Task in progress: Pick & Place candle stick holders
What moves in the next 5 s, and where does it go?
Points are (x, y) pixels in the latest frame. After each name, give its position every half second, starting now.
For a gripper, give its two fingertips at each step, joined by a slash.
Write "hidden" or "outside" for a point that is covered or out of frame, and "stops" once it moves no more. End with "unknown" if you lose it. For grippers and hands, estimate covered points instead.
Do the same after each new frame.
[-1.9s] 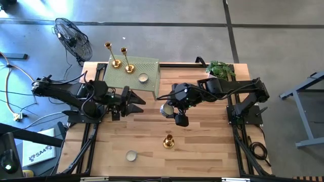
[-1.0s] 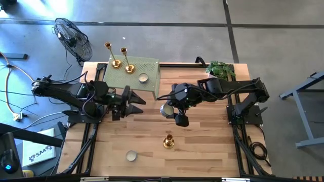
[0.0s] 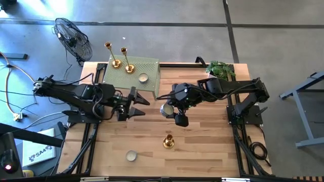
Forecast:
robot's left gripper: (150, 105)/(146, 114) (153, 105)/(148, 115) (155, 104)/(151, 115) (156, 105)/(152, 116) (158, 106)/(154, 116) (163, 108)/(158, 117) (163, 106)/(160, 117) (164, 107)/(160, 115) (168, 102)/(165, 110) (168, 98)/(166, 106) (168, 104)/(167, 108)

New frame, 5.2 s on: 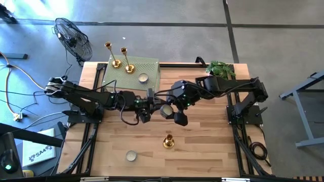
robot's left gripper: (168, 105)/(167, 108) (168, 105)/(167, 108) (168, 105)/(167, 108) (168, 105)/(166, 108) (168, 104)/(166, 108) (167, 103)/(166, 107) (167, 104)/(166, 108) (168, 104)/(166, 111) (167, 112)/(165, 117) (168, 104)/(165, 110) (168, 106)/(166, 111)

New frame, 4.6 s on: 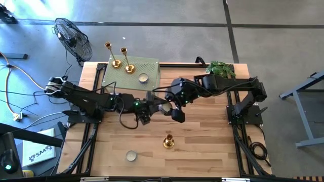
robot's left gripper: (168, 103)/(165, 109) (168, 106)/(165, 111) (168, 106)/(165, 111) (168, 108)/(165, 113) (168, 108)/(165, 113) (171, 109)/(168, 114) (171, 108)/(169, 114) (171, 107)/(169, 113) (172, 107)/(170, 113) stops

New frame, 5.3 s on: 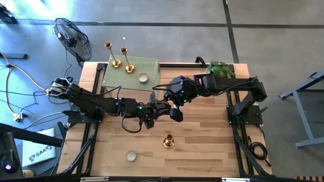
glass tealight candle holder: (163, 107) (163, 107) (153, 104) (143, 100) (133, 97) (129, 95) (132, 100) (136, 104) (139, 105) (144, 104) (145, 105)
robot's left gripper: (172, 106)/(171, 110) (171, 106)/(170, 110) (168, 100)/(167, 104) (146, 83)/(148, 88) (140, 89)/(142, 95) (138, 92)/(141, 98) (144, 100)/(147, 104) (146, 104)/(148, 109) (148, 99)/(151, 104) (155, 101)/(157, 106) (159, 100)/(160, 106)
robot's right gripper: (162, 114)/(162, 103) (162, 113)/(162, 102) (167, 112)/(167, 100) (174, 106)/(175, 93) (169, 106)/(169, 92) (158, 115)/(153, 99) (145, 107)/(143, 94) (144, 110)/(142, 96) (143, 109)/(141, 95) (144, 112)/(141, 99) (144, 114)/(141, 100)

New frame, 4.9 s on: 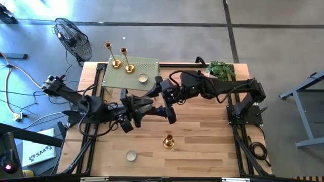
glass tealight candle holder: (145, 105) (147, 105) (148, 104) (148, 104) (148, 104) (147, 103) (146, 102) (150, 97) (157, 88) (157, 81) (155, 75)
robot's left gripper: (158, 101)/(159, 106) (161, 98)/(162, 104) (161, 98)/(163, 104) (161, 99)/(163, 104) (161, 98)/(163, 104) (159, 95)/(161, 101) (158, 94)/(160, 103) (151, 98)/(154, 107) (126, 82)/(132, 93) (122, 96)/(122, 108) (120, 94)/(120, 106)
robot's right gripper: (144, 113)/(141, 100) (145, 114)/(141, 100) (145, 114)/(142, 101) (145, 114)/(142, 101) (145, 114)/(142, 101) (144, 113)/(142, 100) (144, 112)/(141, 100) (145, 109)/(143, 96) (155, 95)/(155, 83) (153, 86)/(153, 76) (152, 81)/(152, 72)

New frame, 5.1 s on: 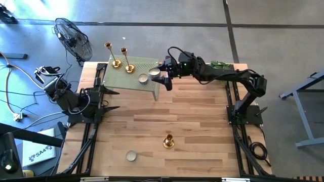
glass tealight candle holder: (154, 74) (151, 67) (151, 64) (152, 63) stops
robot's left gripper: (120, 94)/(120, 106) (118, 93)/(118, 105) (116, 94)/(115, 106) (116, 95)/(115, 107) (116, 95)/(115, 107) (116, 95)/(115, 108) (116, 94)/(115, 106) (116, 95)/(115, 107) (116, 98)/(115, 109) (122, 95)/(123, 107) (133, 110)/(133, 121)
robot's right gripper: (151, 80)/(152, 71) (149, 70)/(151, 63) (146, 67)/(149, 60) (149, 67)/(153, 59) (149, 67)/(153, 59) (149, 68)/(153, 60) (147, 67)/(150, 57) (144, 63)/(145, 52) (160, 75)/(158, 62) (182, 109)/(178, 97) (177, 130)/(177, 116)

